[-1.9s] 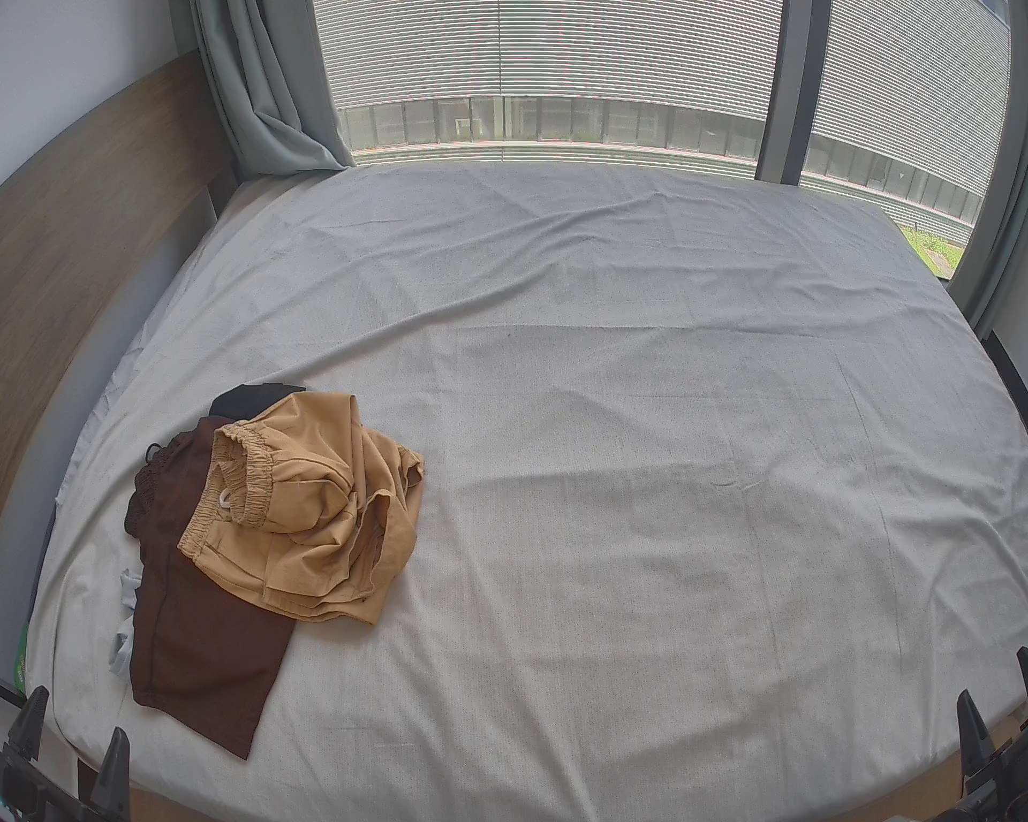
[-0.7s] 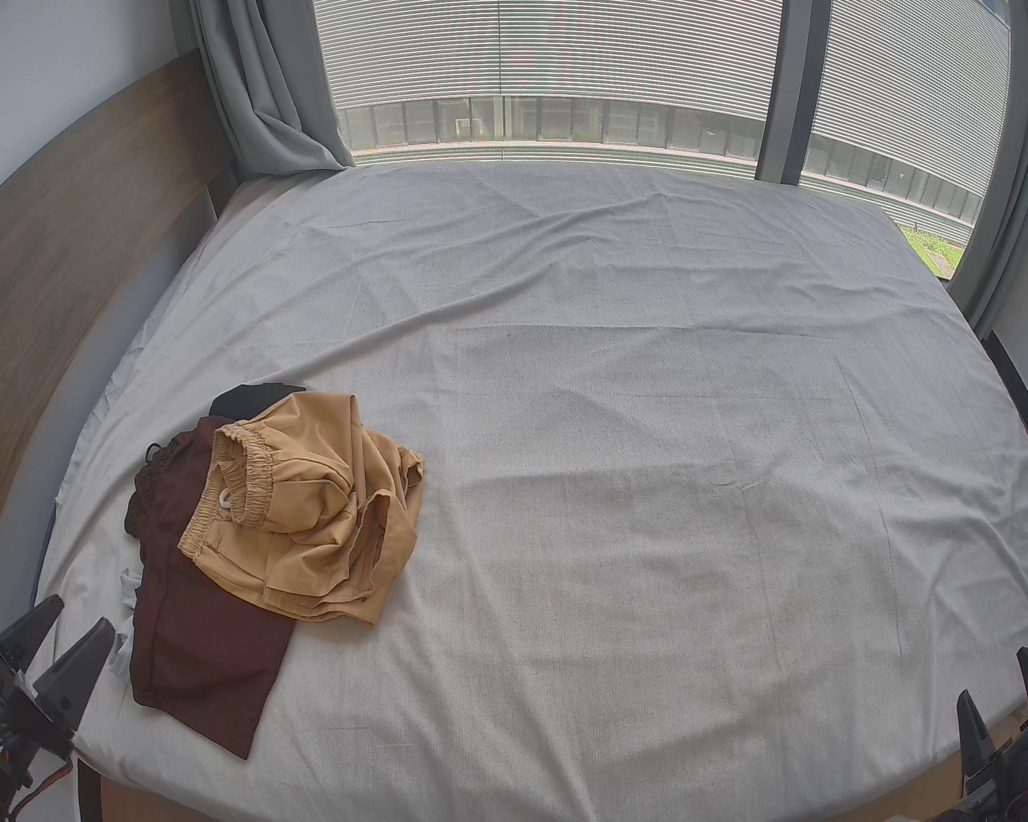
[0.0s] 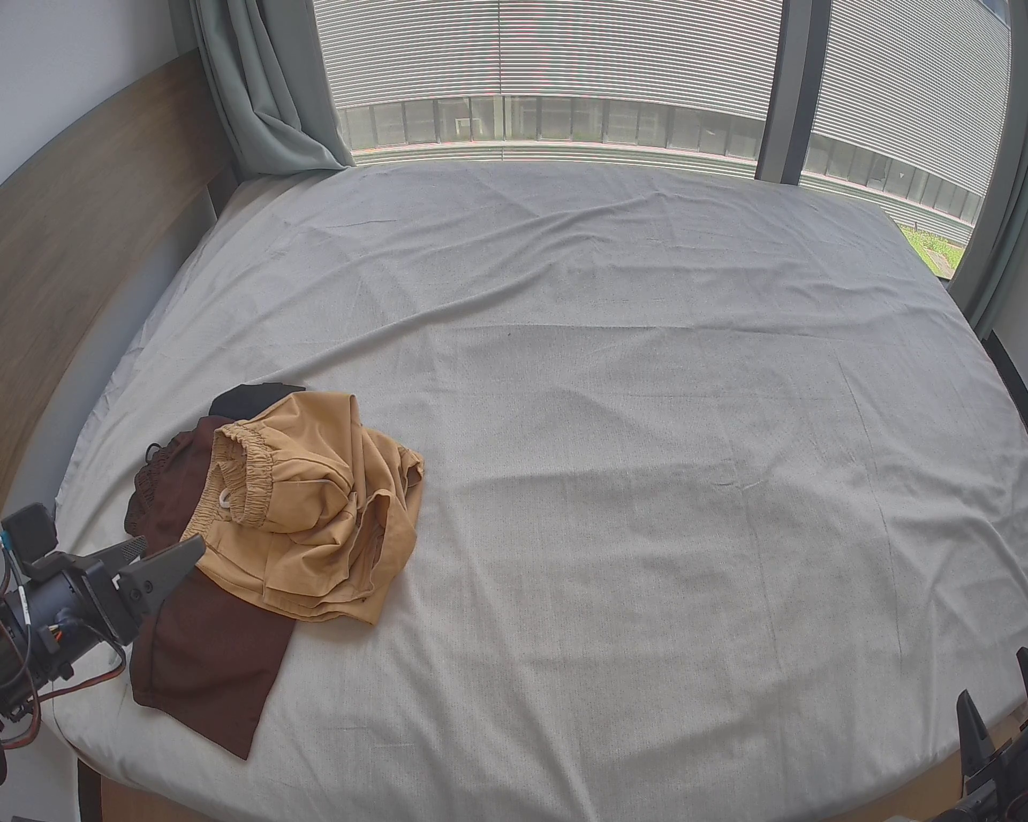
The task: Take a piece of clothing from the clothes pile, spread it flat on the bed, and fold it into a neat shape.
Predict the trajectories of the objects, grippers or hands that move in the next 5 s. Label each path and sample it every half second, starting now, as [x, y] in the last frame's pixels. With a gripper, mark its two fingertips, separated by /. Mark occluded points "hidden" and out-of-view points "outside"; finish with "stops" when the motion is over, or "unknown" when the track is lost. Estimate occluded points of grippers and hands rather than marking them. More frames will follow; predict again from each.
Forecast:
robot's left gripper: [145, 543]/[200, 544] [172, 537]/[225, 539] [197, 495]/[249, 493] [220, 484]/[267, 476] [240, 482]/[283, 473] [269, 480]/[312, 471] [280, 476]/[314, 469] [295, 473]/[297, 472] [275, 436]/[277, 434] [256, 418]/[258, 416] [250, 398]/[251, 394]

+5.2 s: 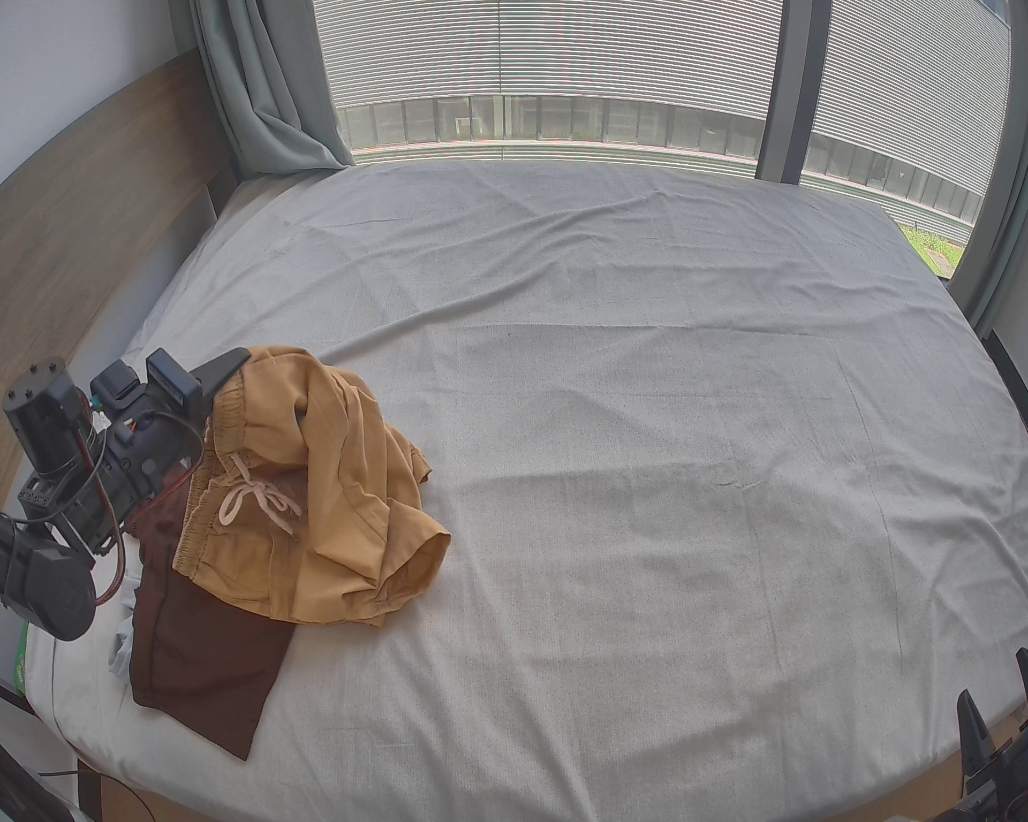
tan drawstring shorts: [310, 491] [333, 487] [374, 490] [440, 502] [530, 543] [605, 581] [732, 531] [705, 512] [630, 546] [605, 562] [592, 565]
robot's left gripper: [246, 361]/[247, 356] [284, 305]/[284, 300] [369, 311]/[370, 304] [493, 318]/[494, 312] [631, 388]/[633, 381] [741, 423]/[743, 416] [839, 293]/[840, 284] [741, 288]/[742, 280] [531, 452]/[533, 449] [436, 499]/[438, 497] [389, 492]/[392, 490]

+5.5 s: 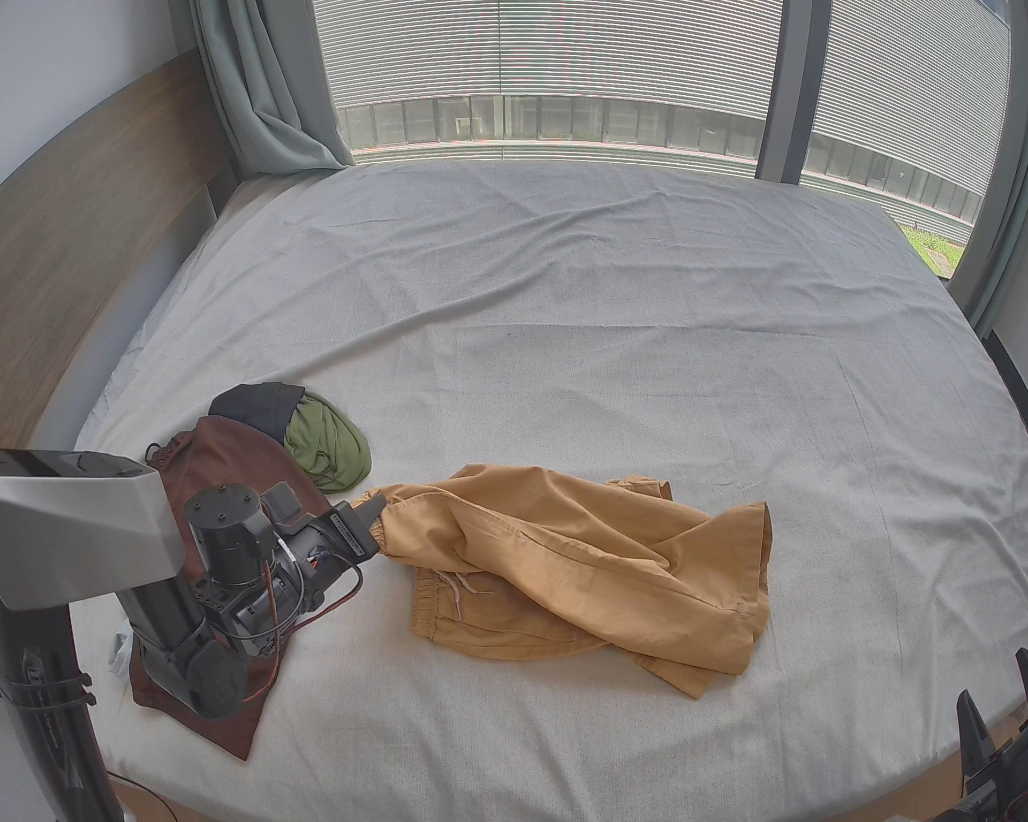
robot's right gripper: [965, 691]/[1020, 651] [999, 661]/outside [974, 614]/[1020, 567] [912, 606]/[946, 551] [849, 604]/[883, 566] [802, 619]/[833, 599] [780, 605]/[812, 593] [759, 598]/[790, 598] [742, 602]/[775, 605] [718, 619]/[754, 623] [698, 580]/[730, 593]

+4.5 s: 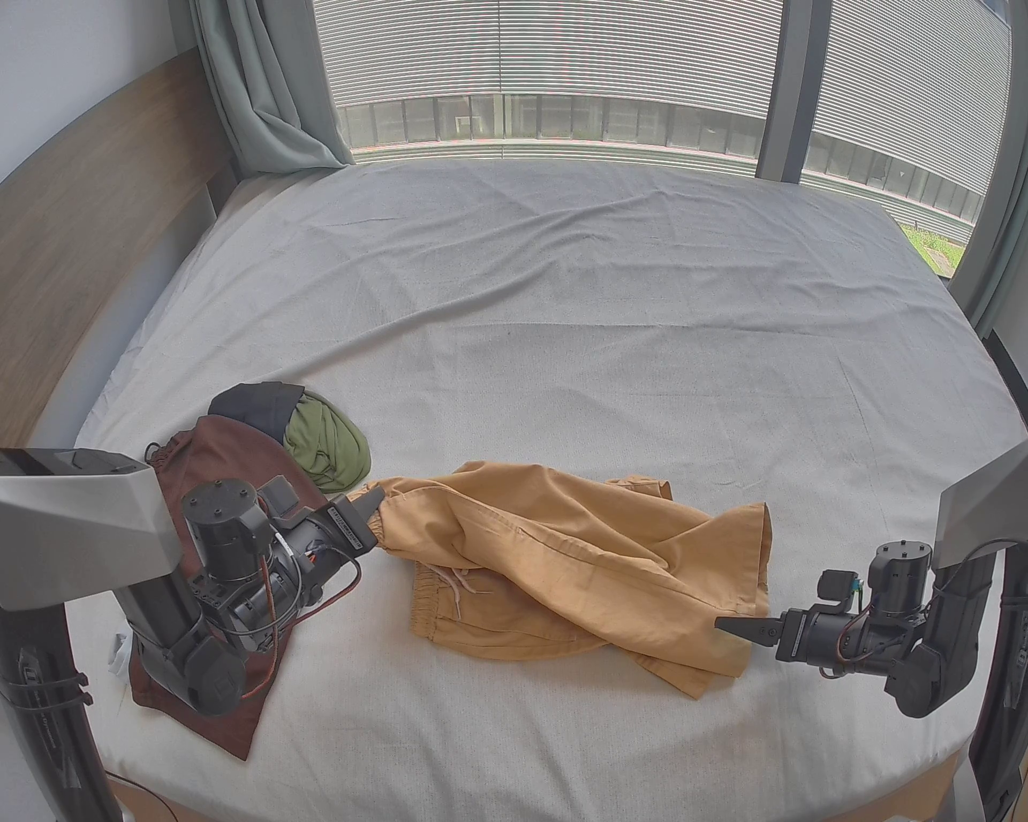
tan drawstring shorts: [578, 568] [578, 568] [578, 568] [578, 568] [577, 566] [577, 563] [576, 564] [575, 565] [567, 561] [547, 552] [528, 543]
robot's left gripper: [378, 496]/[381, 494] [377, 495]/[381, 493] [378, 495]/[381, 493] [377, 495]/[380, 493] [377, 494]/[380, 492] [372, 487]/[375, 485] [371, 485]/[374, 483] [371, 482]/[374, 480] [370, 479]/[373, 477] [355, 426]/[358, 423] [334, 399]/[337, 397]
robot's right gripper: [718, 619]/[754, 623] [698, 580]/[730, 593] [694, 581]/[725, 592] [682, 613]/[717, 617] [707, 601]/[708, 601] [721, 575]/[722, 576] [687, 601]/[717, 600] [685, 613]/[712, 612] [700, 608]/[701, 608] [710, 538]/[711, 538] [724, 513]/[725, 513]

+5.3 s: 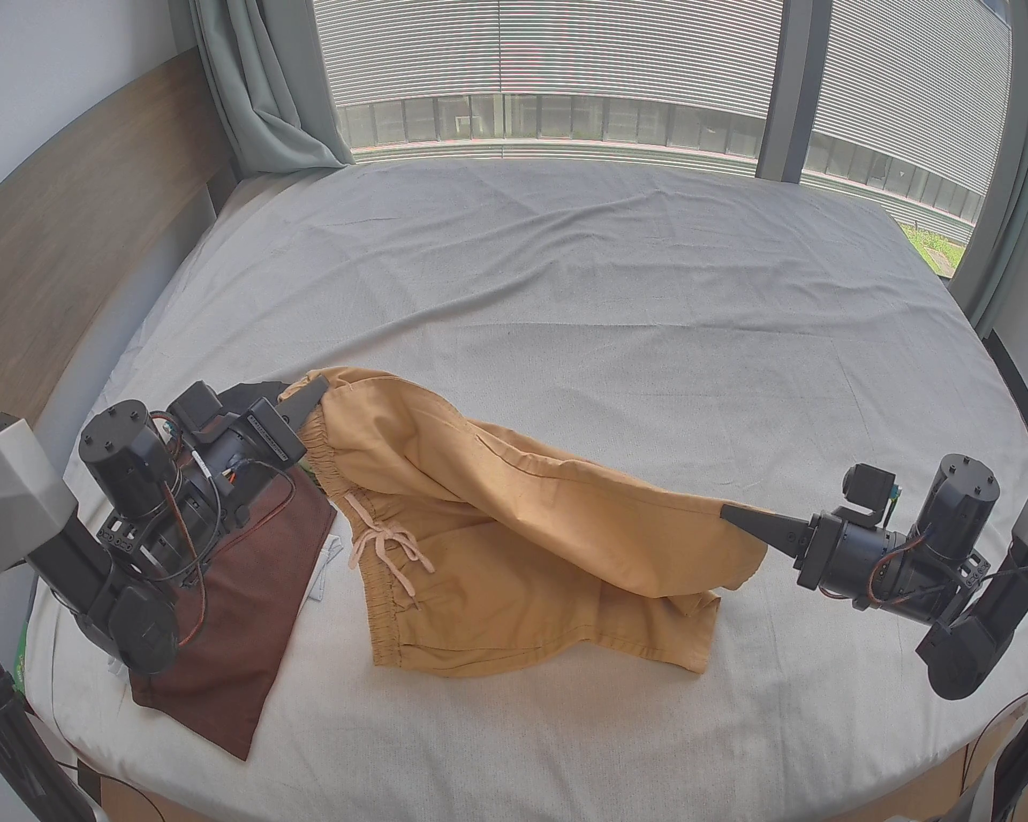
tan drawstring shorts: [516, 538] [504, 526] [500, 517] [499, 511] [506, 506] [517, 499] [520, 498] [521, 495] [521, 493] [519, 491] [514, 487]
robot's left gripper: [322, 386]/[325, 384] [307, 372]/[310, 370] [296, 359]/[298, 357] [281, 359]/[284, 357] [283, 369]/[285, 367] [287, 386]/[289, 385] [287, 386]/[290, 385] [293, 386]/[296, 385] [309, 373]/[311, 372] [311, 351]/[314, 349] [315, 345]/[317, 344]
robot's right gripper: [725, 507]/[726, 507] [729, 484]/[730, 484] [739, 456]/[740, 455] [757, 428]/[758, 428] [769, 411]/[770, 411] [793, 388]/[793, 389] [797, 386]/[798, 386] [799, 373]/[800, 374] [771, 374]/[772, 375] [747, 354]/[749, 355] [727, 334]/[728, 334]

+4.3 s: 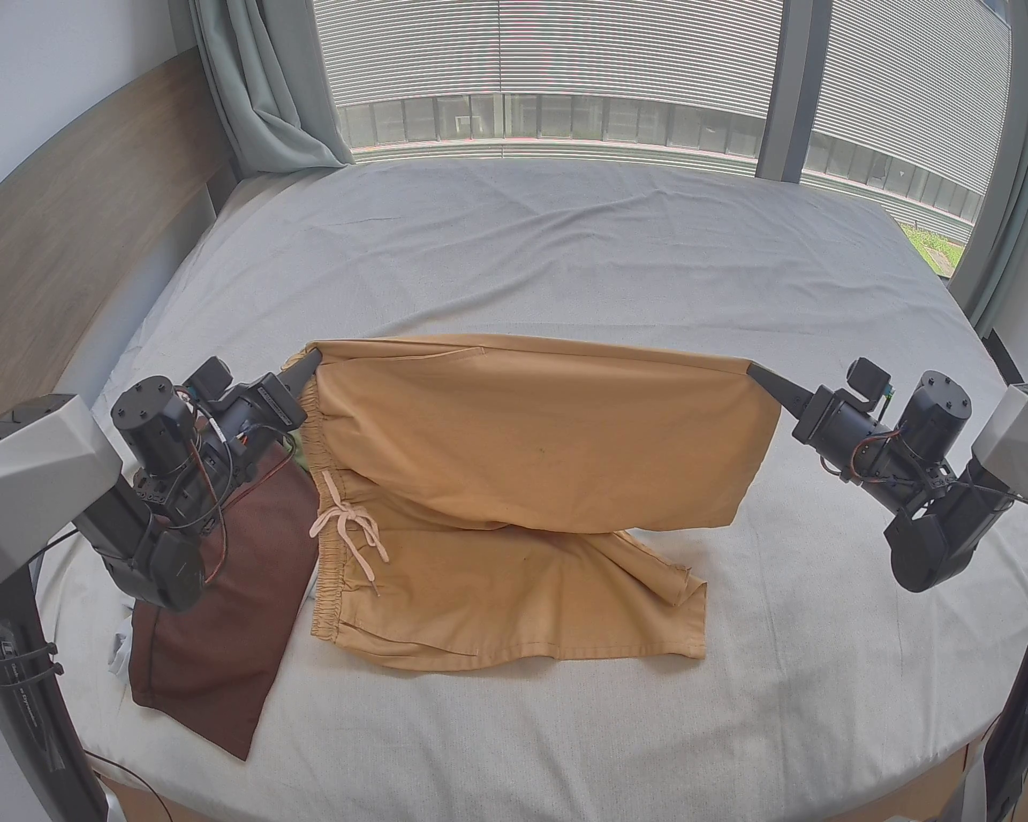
tan drawstring shorts: [520, 493] [516, 488] [512, 485] [507, 486] [500, 496] [499, 508] stops
robot's left gripper: [310, 358]/[313, 356] [313, 348]/[316, 346] [315, 333]/[317, 332] [321, 335]/[323, 333] [320, 343]/[324, 339] [303, 386]/[335, 355] [283, 433]/[316, 400] [265, 472]/[304, 458] [264, 495]/[304, 486] stops
robot's right gripper: [756, 365]/[757, 366] [736, 334]/[737, 335] [715, 336]/[716, 336] [706, 337]/[708, 337] [695, 329]/[720, 335] [696, 361]/[723, 369] [714, 400]/[746, 405] [720, 459]/[756, 462] [694, 494]/[731, 503] [666, 515]/[702, 527] [657, 499]/[691, 514]

